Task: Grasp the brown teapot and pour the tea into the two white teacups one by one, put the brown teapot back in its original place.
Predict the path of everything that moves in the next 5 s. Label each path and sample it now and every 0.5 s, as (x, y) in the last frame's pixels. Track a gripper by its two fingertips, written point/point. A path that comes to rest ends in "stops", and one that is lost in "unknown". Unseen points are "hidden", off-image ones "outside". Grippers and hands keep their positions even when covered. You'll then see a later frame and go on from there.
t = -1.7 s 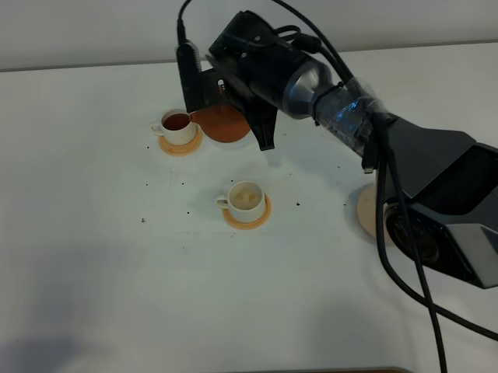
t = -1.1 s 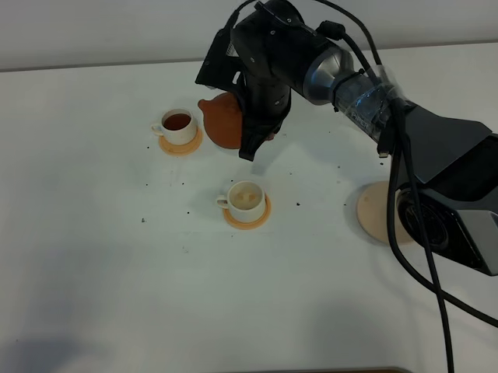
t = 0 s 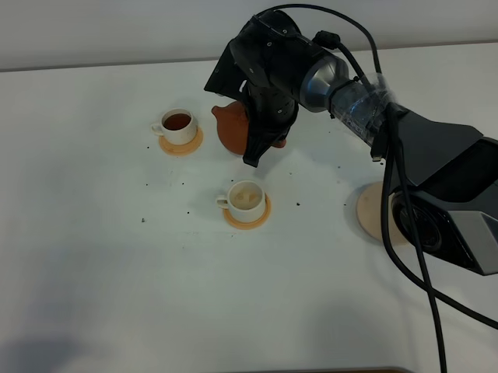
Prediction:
brown teapot: (244, 127) (243, 122) (247, 123) (253, 120) (256, 108) (286, 157) (293, 187) (288, 185) (289, 171) (283, 166) (279, 162)
black robot gripper: (269, 144)/(278, 135) (269, 138)/(277, 130) (274, 139)/(282, 131) (280, 138)/(289, 129) (285, 129)/(294, 121) (317, 175)/(326, 164) (324, 200)/(329, 189) (321, 189)/(324, 177) (324, 168)/(322, 157) (317, 160)/(313, 149) (312, 152)/(306, 143)

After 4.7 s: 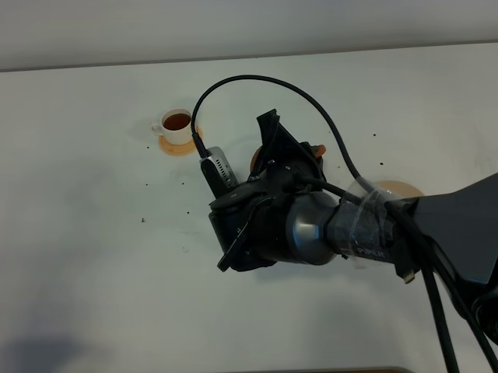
brown teapot: (281, 165) (278, 160) (278, 155) (278, 149) (279, 143) (279, 140) (278, 136) stops
black robot gripper: (314, 157)/(310, 147) (311, 149)/(304, 140) (309, 142)/(301, 133) (308, 134)/(300, 126) (308, 126)/(300, 119) (309, 123)/(300, 116) (307, 118)/(297, 111) stops

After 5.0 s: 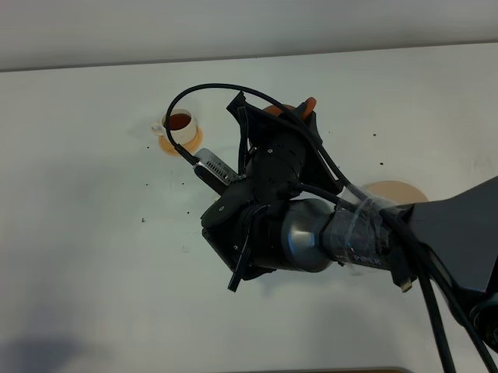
brown teapot: (278, 135) (276, 136) (275, 135) (273, 133) (273, 136) (274, 141) (274, 145) (277, 149) (289, 170) (301, 190) (336, 161)
black robot gripper: (306, 117)/(296, 110) (305, 117)/(296, 110) (303, 114)/(293, 108) (300, 112)/(291, 106) (303, 118)/(294, 111) (306, 127)/(299, 118) (310, 135)/(305, 125) (311, 156)/(315, 146) (320, 189)/(329, 179) (330, 210)/(340, 200) (364, 188)/(376, 179)

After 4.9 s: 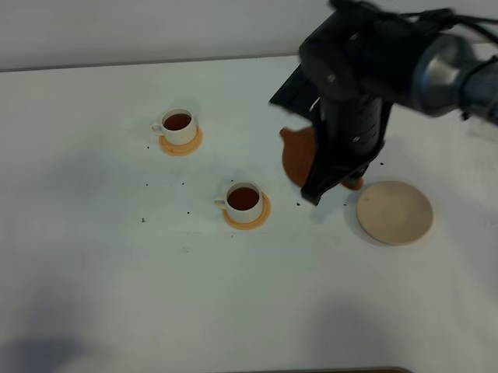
brown teapot: (314, 157) (404, 173) (403, 193) (401, 196) (398, 200) (401, 203) stops
black robot gripper: (344, 182)/(355, 173) (428, 207)/(442, 198) (423, 227)/(436, 220) (419, 230)/(433, 224) (416, 233)/(429, 228) (412, 235)/(433, 230) (426, 236)/(462, 244) outside outside outside outside

